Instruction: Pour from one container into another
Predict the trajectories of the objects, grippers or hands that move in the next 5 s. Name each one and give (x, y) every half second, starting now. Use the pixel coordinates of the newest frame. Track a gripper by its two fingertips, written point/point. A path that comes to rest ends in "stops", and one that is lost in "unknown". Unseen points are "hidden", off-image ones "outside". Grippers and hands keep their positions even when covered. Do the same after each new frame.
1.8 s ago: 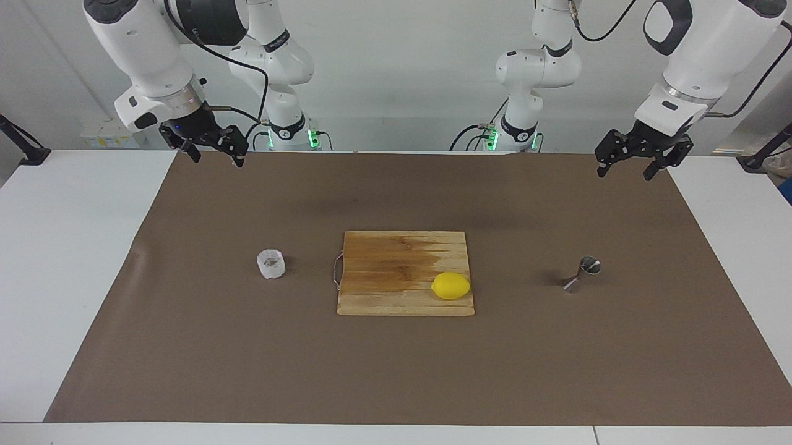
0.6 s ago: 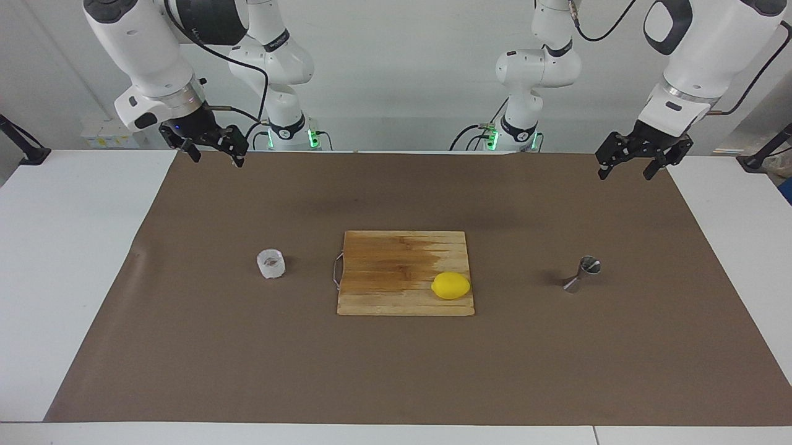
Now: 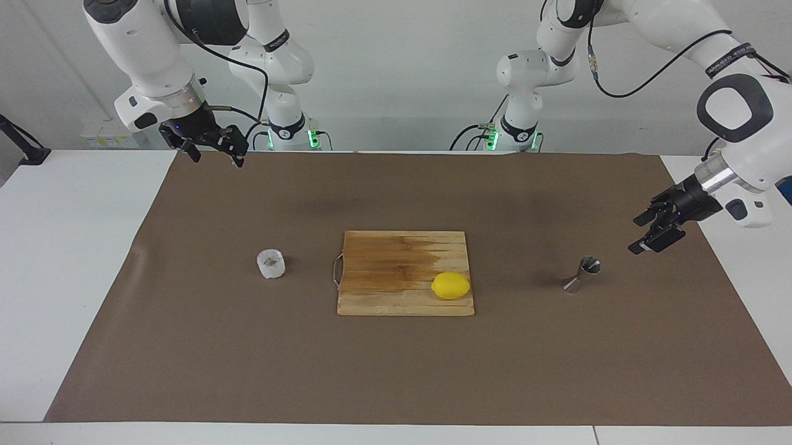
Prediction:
metal jigger: (582, 274) (582, 274) (582, 274) (582, 274) (582, 274) (582, 274) (582, 274) (586, 273) (585, 266) (557, 254) (511, 253)
robot's left gripper: (636, 247)/(641, 222) (649, 278)/(637, 246) (622, 289)/(608, 258) (618, 282)/(604, 251) (606, 296)/(587, 265) (599, 297)/(580, 266) (595, 296)/(577, 266) (586, 287)/(579, 275) (595, 276)/(589, 268) (554, 264)/(549, 255) (491, 263)/(487, 254)

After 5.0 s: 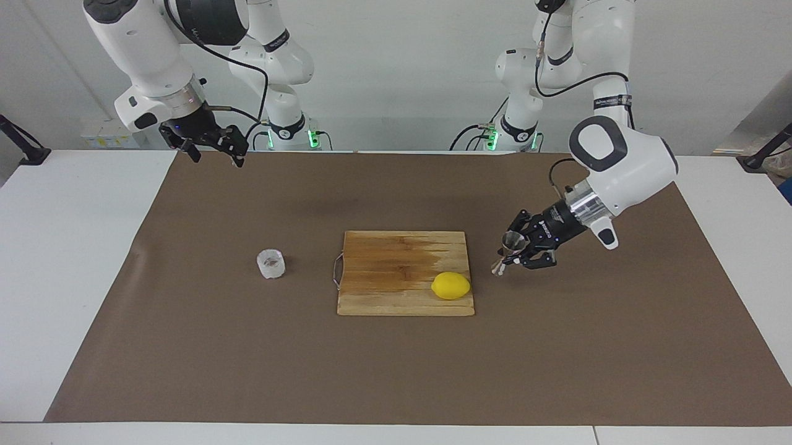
metal jigger: (507, 253) (447, 251) (415, 254) (407, 263) (402, 271) stops
robot's left gripper: (487, 262)/(482, 253) (423, 262)/(418, 254) (401, 275)/(396, 267) (399, 281)/(393, 273) (406, 281)/(400, 274) (415, 287)/(398, 265) (421, 280)/(404, 253) (426, 270)/(421, 244) (476, 270)/(483, 246) (489, 251)/(517, 239) (563, 220)/(601, 221)
robot's right gripper: (200, 158)/(240, 163) (200, 158)/(240, 163) (200, 158)/(240, 163) (200, 158)/(240, 163) (200, 158)/(240, 163) (200, 158)/(240, 163) (200, 158)/(240, 163) (200, 158)/(240, 163) (200, 155)/(240, 160) (195, 150)/(236, 151) (182, 182)/(220, 163)

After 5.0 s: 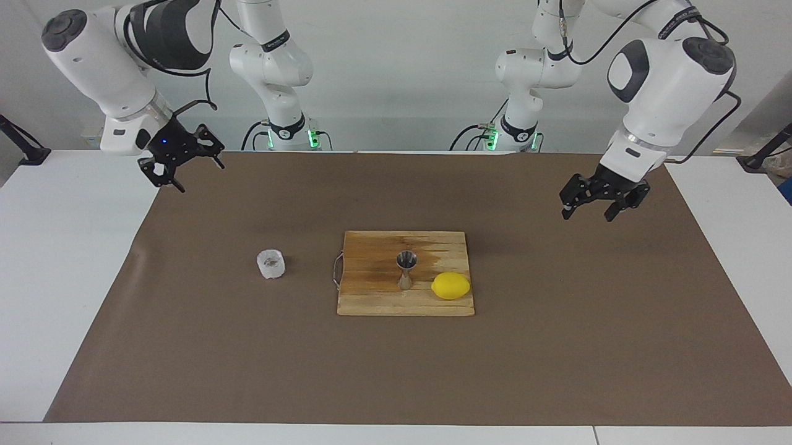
small white cup: (271, 263) (271, 263) (271, 263) (271, 263) (271, 263) (272, 263) (287, 261) (330, 249) (375, 237) (389, 233) (387, 239)
robot's left gripper: (569, 217)/(608, 218) (591, 184)/(635, 186) (593, 167)/(638, 170) stops
robot's right gripper: (183, 187)/(220, 166) (215, 240)/(237, 208) (243, 268)/(255, 237) (260, 275)/(267, 245) (269, 276)/(274, 247) (278, 281)/(281, 257) (287, 279)/(290, 263) (336, 264)/(341, 246) (379, 250)/(387, 233) (382, 251)/(389, 235) (379, 261)/(384, 247)

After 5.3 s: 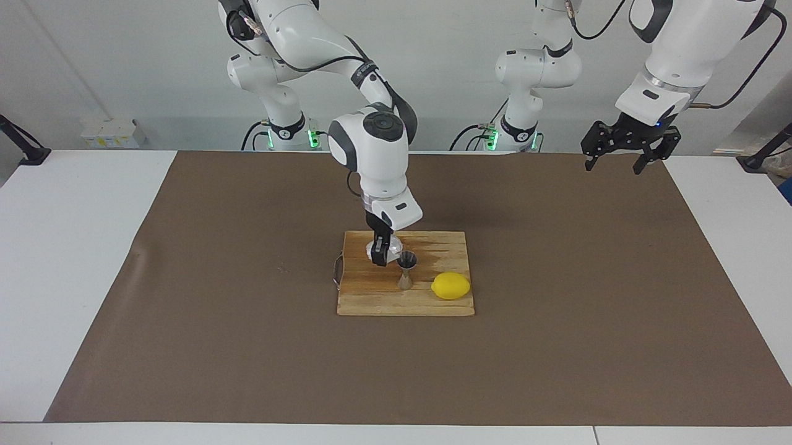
small white cup: (385, 250) (390, 249) (390, 248) (389, 248) (387, 250) (385, 251) (386, 251) (390, 252) (384, 255) (376, 253) (349, 259)
robot's right gripper: (382, 267)/(385, 252) (391, 262)/(392, 249) (390, 263)/(389, 249) (386, 264)/(386, 251) (384, 266)/(383, 253) (384, 266)/(383, 254) (389, 266)/(387, 254) (390, 268)/(387, 255) (384, 270)/(381, 257) (380, 269)/(378, 255) (336, 281)/(338, 264)

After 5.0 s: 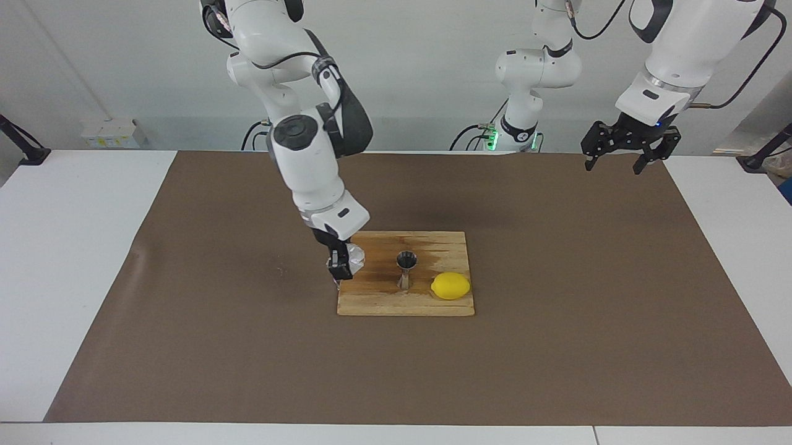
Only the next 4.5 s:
small white cup: (346, 260) (318, 263) (281, 268) stops
robot's right gripper: (332, 283)/(334, 265) (292, 285)/(295, 269) (281, 283)/(285, 269) (280, 286)/(288, 259) (267, 266)/(279, 235) (252, 256)/(277, 229) (246, 231)/(282, 220) (226, 185)/(266, 187) (216, 165)/(258, 168) (207, 163)/(248, 166)

